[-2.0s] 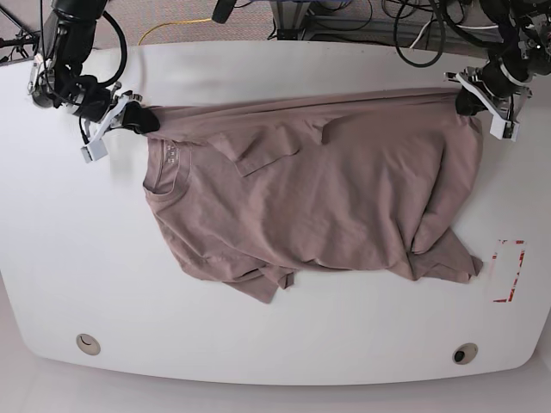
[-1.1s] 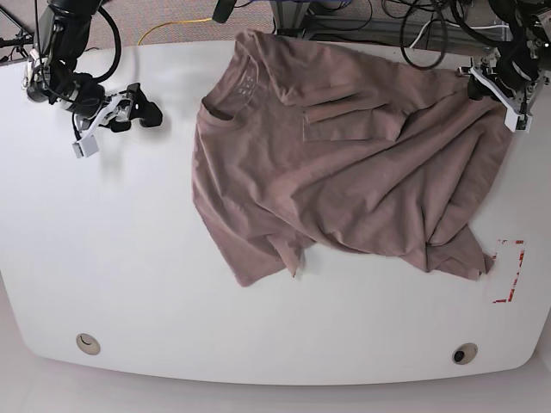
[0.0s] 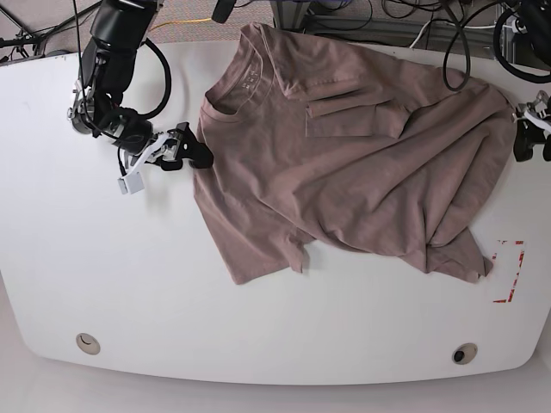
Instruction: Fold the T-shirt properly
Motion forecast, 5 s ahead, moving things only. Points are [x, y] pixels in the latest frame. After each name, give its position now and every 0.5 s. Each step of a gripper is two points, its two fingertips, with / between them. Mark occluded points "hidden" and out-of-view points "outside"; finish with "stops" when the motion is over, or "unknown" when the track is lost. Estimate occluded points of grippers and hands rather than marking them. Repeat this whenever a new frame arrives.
mauve T-shirt: [344, 155] [347, 155] [340, 154] [331, 153] [300, 153] [294, 153] [294, 153] [294, 153] [294, 153] [302, 156] [292, 191]
robot's left gripper: [545, 166]/[520, 166] outside/[533, 179] outside/[534, 180] [549, 193]/[523, 192] [527, 223]/[490, 225] [471, 229]/[437, 235] [465, 238]/[443, 256] [437, 256]/[418, 277] [414, 266]/[413, 267] [450, 252]/[449, 253] [495, 297]/[494, 297]
robot's right gripper: [205, 170]/[179, 170] [245, 181]/[216, 184] [217, 183]/[217, 183] [190, 182]/[189, 182] [152, 181]/[152, 181] [155, 178]/[155, 179] [155, 178]/[154, 178] [155, 178]/[154, 178] [155, 175]/[154, 175] [133, 201]/[133, 201] [115, 271]/[114, 271]

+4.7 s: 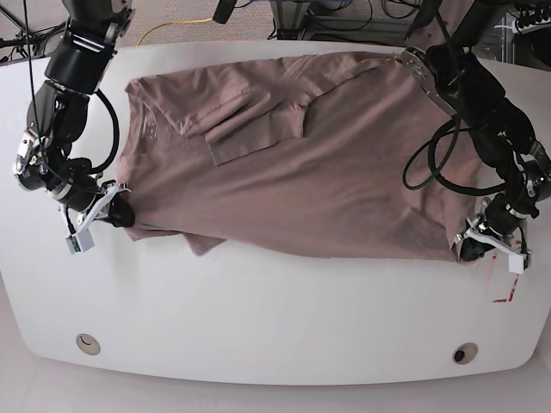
mauve T-shirt: [308, 159] [281, 212] [223, 255] [190, 277] [191, 275] [190, 274] [191, 274] [201, 269] [226, 259] [251, 245] [276, 218]
robot's left gripper: [470, 263]/[469, 263] [513, 325]/[512, 325] outside [501, 312]/[473, 312] [391, 269]/[365, 266] [310, 238]/[283, 239] [303, 251]/[277, 262] [273, 243]/[251, 244] [270, 240]/[269, 240] [364, 229]/[364, 229] [439, 187]/[439, 187]
robot's right gripper: [128, 228]/[127, 228] [101, 307]/[100, 307] outside [80, 368]/[79, 368] [89, 333]/[89, 333] [81, 326]/[80, 327] [79, 323]/[78, 323] [79, 323]/[78, 323] [81, 315]/[80, 315] [84, 304]/[84, 304] [94, 286]/[93, 286]

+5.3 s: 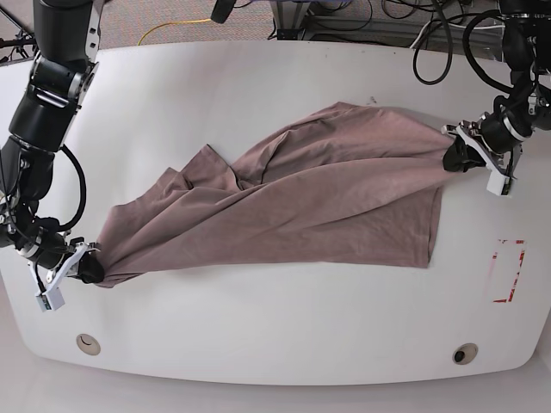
mauve T-shirt: [291, 201] [299, 196] [300, 195] [298, 196] [294, 196] [292, 196] [292, 197] [293, 197] [301, 201] [308, 240] [299, 317]
robot's left gripper: [454, 178]/[450, 177] [486, 214]/[459, 212] [517, 244]/[491, 252] [488, 238]/[462, 245] [453, 239]/[429, 244] [442, 246]/[419, 254] [417, 253]/[394, 260] [410, 250]/[409, 251] [438, 274]/[437, 274] [489, 329]/[488, 329] outside
robot's right gripper: [99, 282]/[98, 282] [107, 271]/[107, 272] [104, 272]/[104, 272] [104, 273]/[104, 273] [99, 272]/[98, 273] [98, 272]/[98, 272] [96, 268]/[96, 268] [95, 268]/[94, 268] [97, 267]/[96, 267] [97, 313]/[97, 313] [89, 408]/[89, 408]

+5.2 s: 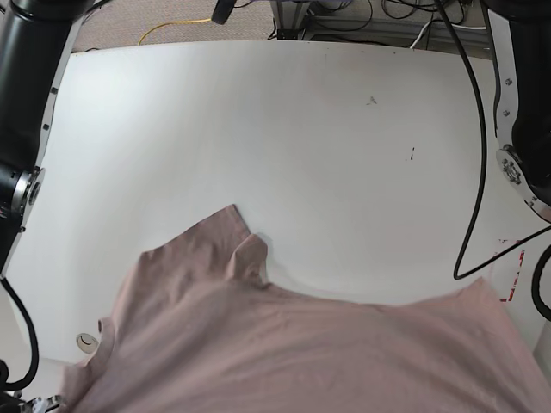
mauve T-shirt: [293, 353] [296, 372] [277, 304] [272, 252] [269, 220] [269, 219] [269, 219] [269, 219] [272, 218] [278, 231] [287, 254]
robot's left gripper: outside outside [499, 351]/[497, 350] [502, 239]/[501, 239] [498, 180]/[497, 179] [476, 184]/[451, 181] [461, 192]/[440, 196] [435, 195]/[435, 195] [456, 218]/[455, 218] [493, 246]/[491, 245] [516, 311]/[514, 311]
robot's right gripper: outside outside [67, 328]/[66, 328] [117, 220]/[116, 220] [133, 149]/[133, 150] [137, 148]/[136, 148] [138, 149]/[137, 149] [127, 158]/[127, 158] [127, 164]/[126, 165] [106, 201]/[105, 202] [92, 254]/[91, 254]

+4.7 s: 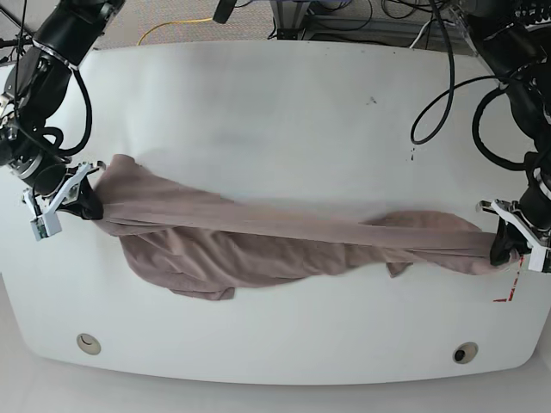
mauve T-shirt: [280, 237] [291, 265] [290, 302] [289, 339] [287, 350] [285, 321] [283, 333] [288, 362] [277, 340] [282, 283] [289, 233]
robot's left gripper: [499, 271]/[498, 271] [512, 333]/[511, 332] [529, 386]/[528, 386] outside outside [523, 396]/[522, 396] outside outside [524, 411]/[523, 411] [505, 327]/[503, 327] [483, 227]/[482, 227]
robot's right gripper: [100, 222]/[99, 222] [84, 276]/[83, 276] [58, 357]/[57, 358] outside outside [62, 383]/[61, 383] outside outside outside [85, 305]/[84, 305] [105, 209]/[104, 210]

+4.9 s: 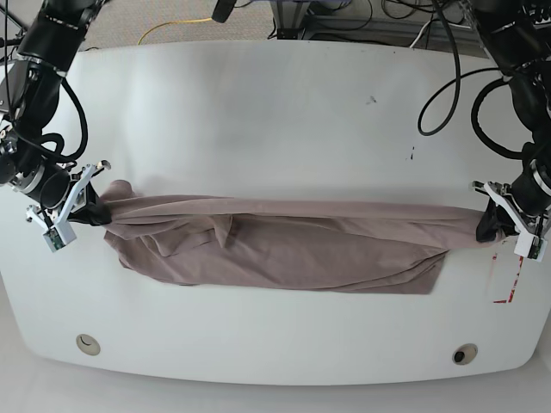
mauve T-shirt: [287, 241] [296, 199] [300, 164] [295, 167] [292, 169] [290, 170] [288, 169] [288, 169] [289, 167] [290, 166] [294, 156]
robot's left gripper: [483, 246]/[482, 246] [496, 158]/[495, 157] [493, 107]/[493, 106] [495, 154]/[494, 153] [476, 175]/[475, 174] [490, 188]/[467, 182] [492, 200]/[468, 191] [476, 169]/[450, 154] [470, 175]/[445, 164] [478, 150]/[453, 140] [486, 117]/[460, 105]
robot's right gripper: [105, 224]/[104, 224] [118, 140]/[118, 140] [133, 86]/[132, 86] [130, 98]/[129, 98] [133, 108]/[132, 109] [129, 109]/[125, 109] [125, 116]/[90, 121] [143, 113]/[106, 119] [143, 108]/[106, 112] [138, 101]/[101, 104] [133, 105]/[94, 111]

